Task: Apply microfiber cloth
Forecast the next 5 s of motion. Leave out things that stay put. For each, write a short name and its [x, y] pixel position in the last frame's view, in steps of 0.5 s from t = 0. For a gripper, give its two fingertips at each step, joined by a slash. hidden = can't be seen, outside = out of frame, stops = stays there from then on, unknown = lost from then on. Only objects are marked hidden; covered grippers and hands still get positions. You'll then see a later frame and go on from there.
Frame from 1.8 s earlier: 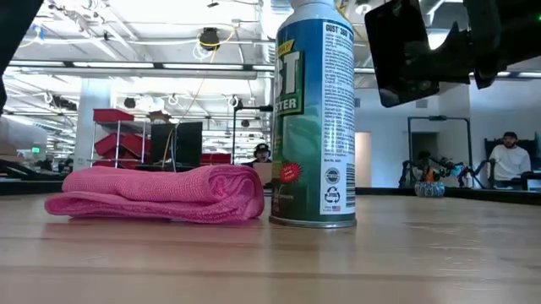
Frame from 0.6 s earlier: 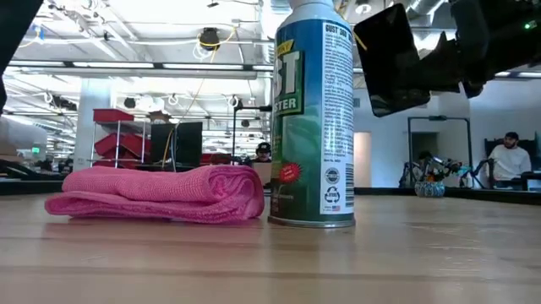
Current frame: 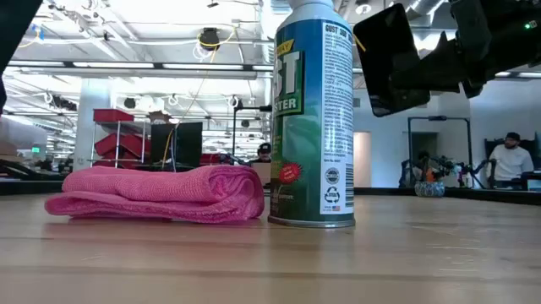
right gripper: [390, 79]/[396, 70] [380, 85]/[387, 76] [379, 85]/[386, 76] [379, 85]/[386, 76] [379, 85]/[386, 76] [378, 84]/[386, 75] [378, 83]/[386, 73] [378, 81]/[385, 72] [380, 82]/[387, 73] stops

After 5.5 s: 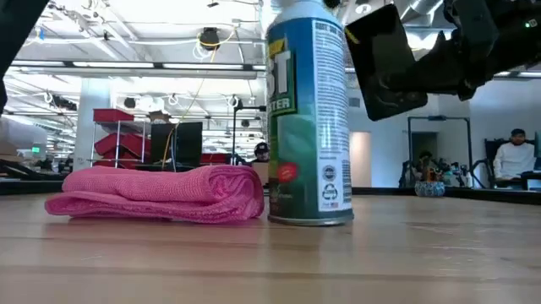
pink microfiber cloth: [159, 194] [159, 194] [159, 194] [159, 194] [159, 194] [159, 194] [181, 193] [203, 142] [225, 79] [246, 15] [264, 5]
black smartphone: [386, 63] [386, 58] [387, 56] [386, 58] [375, 71] [365, 80] [363, 77] [358, 69] [353, 60] [348, 51] [337, 35]
left gripper: outside [246, 30]/[321, 12] [229, 45]/[270, 22] [206, 75]/[197, 49] [197, 127]/[179, 110] [161, 158]/[167, 133] [158, 188]/[172, 177] [178, 142]/[191, 136] [205, 78]/[213, 74] [231, 13]/[236, 12] outside
right gripper: [381, 81]/[387, 72] [380, 77]/[386, 68] [382, 76]/[388, 67] [382, 78]/[387, 69] [364, 87]/[371, 79] [358, 94]/[363, 86] [360, 90]/[364, 83] [355, 82]/[360, 75] [349, 73]/[354, 66] [344, 64]/[348, 57] [336, 47]/[340, 41]

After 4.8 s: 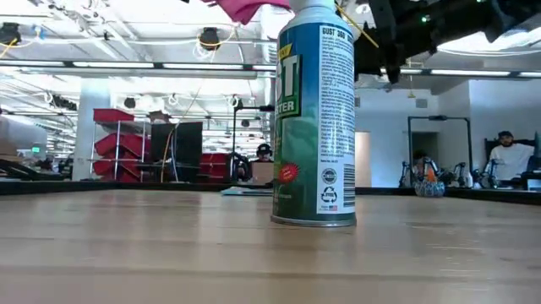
pink microfiber cloth: [252, 0] [283, 12] [286, 6] [304, 4] [313, 4] [308, 7] [308, 13] [310, 16] [309, 12] [310, 18] [309, 18]
black smartphone: [342, 41] [330, 25] [328, 24] [326, 26] [324, 27] [322, 28] stops
left gripper: outside [270, 7]/[272, 12] [272, 0]/[276, 3] outside outside [300, 2]/[304, 6] [300, 11]/[304, 14] [300, 19]/[305, 22] [301, 13]/[305, 16] [300, 24]/[305, 27] [297, 23]/[302, 26]
right gripper: [340, 56]/[344, 49] [330, 35]/[333, 28] [329, 34]/[332, 27] [325, 37]/[329, 30] [322, 39]/[326, 32] stops

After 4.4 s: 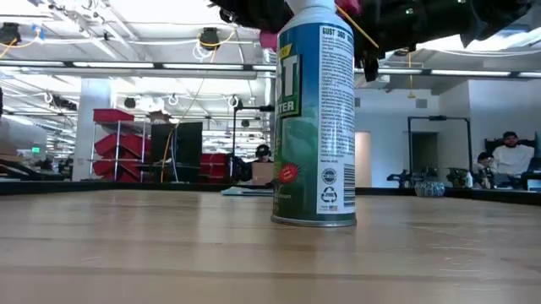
pink microfiber cloth: [310, 19] [309, 18] [308, 17] [263, 14] [227, 28] [201, 70] [183, 93] [170, 134] [159, 168] [149, 183] [148, 184]
black smartphone: [322, 33] [322, 32] [323, 31] [327, 30] [333, 32] [340, 39] [346, 45] [350, 47] [351, 47] [355, 53] [372, 78]
left gripper: [301, 25]/[306, 27] [298, 23]/[303, 26] [294, 22]/[299, 25] [249, 14]/[253, 18] [210, 25]/[213, 31] [183, 67]/[183, 73] [160, 89]/[159, 97] [151, 117]/[149, 126] [158, 134]/[145, 145] [168, 121]/[137, 138] [147, 91]/[120, 120]
right gripper: [320, 42]/[324, 35] [321, 41]/[324, 35] [321, 41]/[325, 34] [325, 39]/[329, 33] [331, 42]/[334, 35] [338, 51]/[341, 44] [343, 57]/[347, 50] [346, 59]/[350, 52] [348, 59]/[351, 52] [352, 65]/[356, 58] [371, 92]/[375, 84]

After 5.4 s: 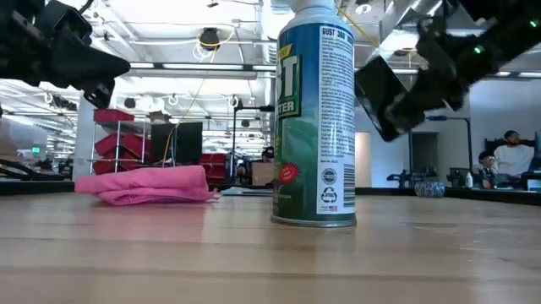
black smartphone: [385, 98] [410, 139] [421, 168] [436, 185] [434, 197] [426, 202] stops
left gripper: [130, 67]/[106, 105] [132, 66]/[106, 106] [132, 66]/[106, 106] [132, 66]/[106, 106] [132, 66]/[106, 106] [132, 66]/[106, 106] [131, 64]/[105, 104] [129, 61]/[104, 102] [128, 58]/[104, 99] [128, 58]/[105, 96] [130, 56]/[106, 93]
right gripper: [386, 113]/[391, 106] [414, 147]/[419, 144] [422, 171]/[431, 178] [438, 186]/[448, 192] [439, 188]/[459, 203] [439, 188]/[466, 204] [434, 165]/[469, 182] [428, 138]/[472, 155] [422, 95]/[460, 127] [419, 52]/[440, 104] [418, 59]/[444, 105]

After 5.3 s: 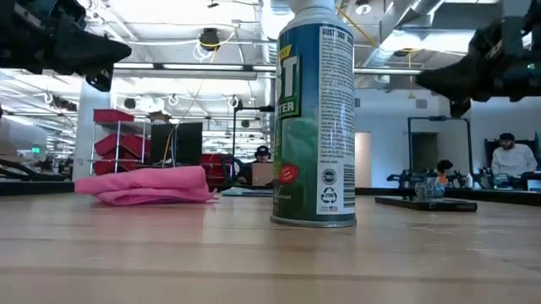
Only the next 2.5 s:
left gripper: [132, 51]/[107, 90] [133, 62]/[106, 97] [133, 73]/[104, 103] [134, 80]/[103, 106] stops
right gripper: [415, 79]/[455, 117] [413, 88]/[456, 121] [412, 96]/[458, 125] [411, 101]/[459, 127] stops

